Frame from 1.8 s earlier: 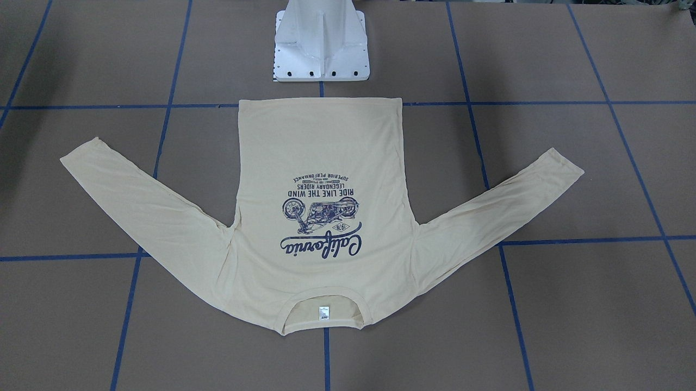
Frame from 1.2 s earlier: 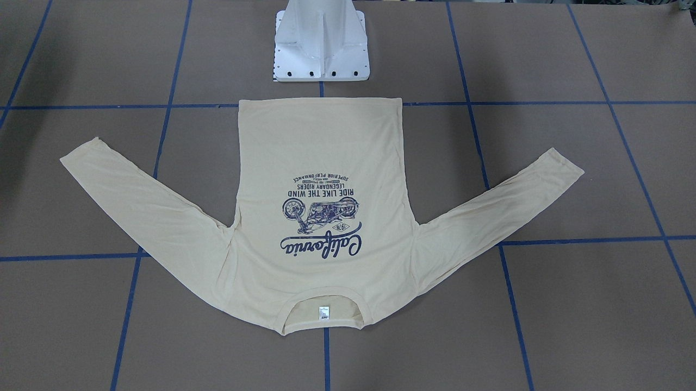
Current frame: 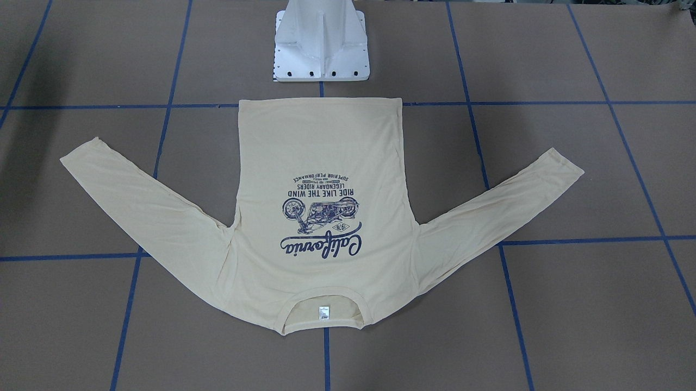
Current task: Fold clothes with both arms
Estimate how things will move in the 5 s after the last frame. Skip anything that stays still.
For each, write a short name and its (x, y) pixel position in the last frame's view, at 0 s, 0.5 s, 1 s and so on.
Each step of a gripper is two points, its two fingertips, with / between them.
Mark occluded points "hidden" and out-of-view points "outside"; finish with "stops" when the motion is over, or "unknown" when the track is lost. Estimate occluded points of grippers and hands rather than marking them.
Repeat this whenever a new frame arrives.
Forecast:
robot's right gripper: outside outside (48, 157)/(5, 162) (80, 150)/(41, 152) (88, 155)/(55, 156) (81, 162)/(52, 162) (81, 164)/(54, 164) (84, 163)/(60, 163) (78, 164)/(64, 164) (72, 163)/(72, 163) (77, 159)/(76, 159)

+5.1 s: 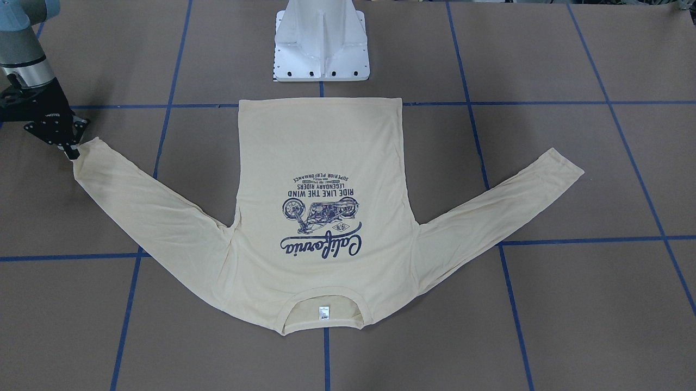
cream long-sleeve printed shirt: (322, 216) (322, 216) (322, 216) (322, 216) (322, 216) (325, 217) (330, 218) (335, 218) (344, 219) (352, 219) (353, 219)
robot's right gripper: (76, 159)/(76, 159) (80, 158)/(54, 159) (80, 161)/(55, 162) (77, 163)/(62, 163) (68, 163)/(68, 163) (66, 157)/(66, 157) (85, 172)/(85, 172) (168, 206)/(168, 206) (298, 231)/(298, 231) (406, 232)/(406, 232) (436, 223)/(434, 223)

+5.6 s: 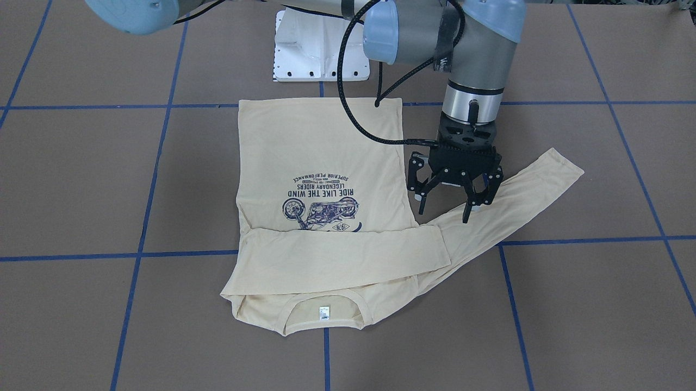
robot's left gripper: outside outside/(669, 133) (652, 171)/(606, 156) (611, 189)/(571, 180) (603, 187)/(567, 179) (593, 180)/(564, 174) (593, 178)/(567, 172) (591, 177)/(568, 172) (588, 177)/(569, 173) (578, 176)/(567, 173) (567, 167)/(566, 167)
robot's right gripper: (459, 220)/(409, 210) (378, 232)/(322, 227) (224, 210)/(168, 215) (98, 182)/(40, 192) (27, 167)/outside (16, 168)/outside stops

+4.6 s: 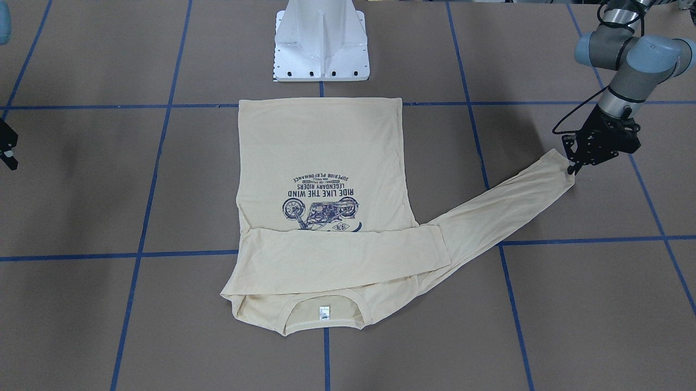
cream long-sleeve printed shirt: (353, 219) (349, 220) (344, 220) (340, 220) (333, 220) (328, 220) stops
robot's left gripper: (573, 174)/(569, 173) (565, 162)/(564, 162) (526, 164)/(525, 164) (447, 178)/(446, 178) (346, 216)/(346, 216) (252, 221)/(251, 221) (209, 206)/(208, 206) (245, 234)/(244, 234) (290, 255)/(289, 255) (316, 259)/(314, 259) (382, 249)/(347, 243)

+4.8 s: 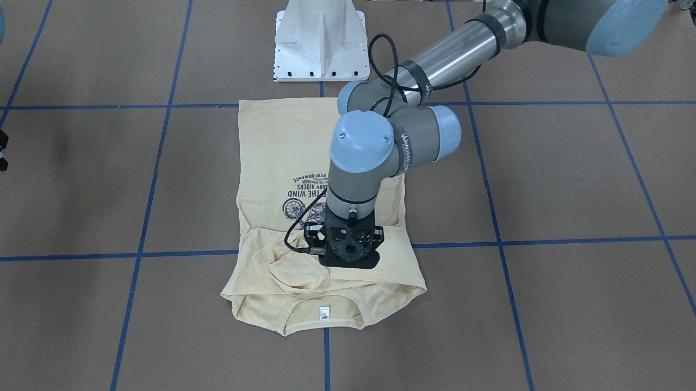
robot's left gripper: (350, 259)/(328, 257) (418, 219)/(376, 208) (435, 161)/(397, 149) (411, 125)/(376, 116) (408, 114)/(379, 108) (407, 108)/(386, 104) (402, 98)/(384, 95) (401, 96)/(384, 94) (403, 99)/(387, 97) (405, 102)/(390, 100) (404, 103)/(391, 102)
robot's right gripper: (4, 169)/outside (45, 157)/outside (144, 125)/(102, 130) (199, 99)/(163, 100) (214, 91)/(178, 91) (238, 88)/(201, 87) stops

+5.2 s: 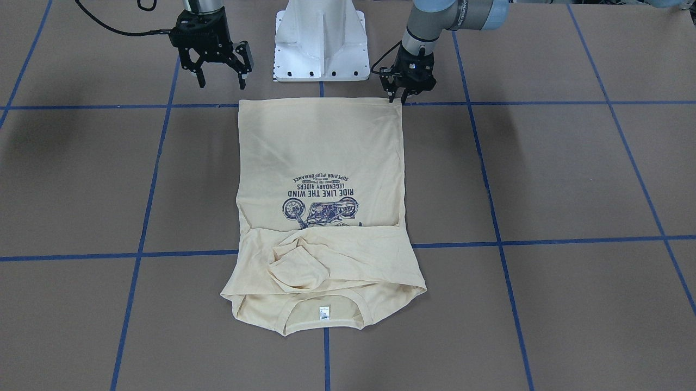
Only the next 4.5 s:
cream long-sleeve printed shirt: (323, 218) (323, 218) (323, 218) (323, 218) (323, 218) (323, 218) (323, 212) (323, 200) (323, 176) (322, 144)
robot's left gripper: (404, 103)/(391, 101) (396, 101)/(395, 101) (395, 100)/(394, 100) (394, 100)/(394, 100) (394, 100)/(393, 100) (393, 99)/(393, 99) (393, 98)/(392, 98) (390, 82)/(390, 82) (394, 16)/(393, 15) (395, 15)/(394, 15)
robot's right gripper: (243, 89)/(205, 87) (244, 94)/(208, 92) (253, 101)/(220, 98) (255, 103)/(235, 102) (253, 104)/(237, 103) (252, 105)/(236, 104) (246, 106)/(245, 106) (245, 96)/(245, 96) (234, 28)/(234, 28) (230, 13)/(229, 13)

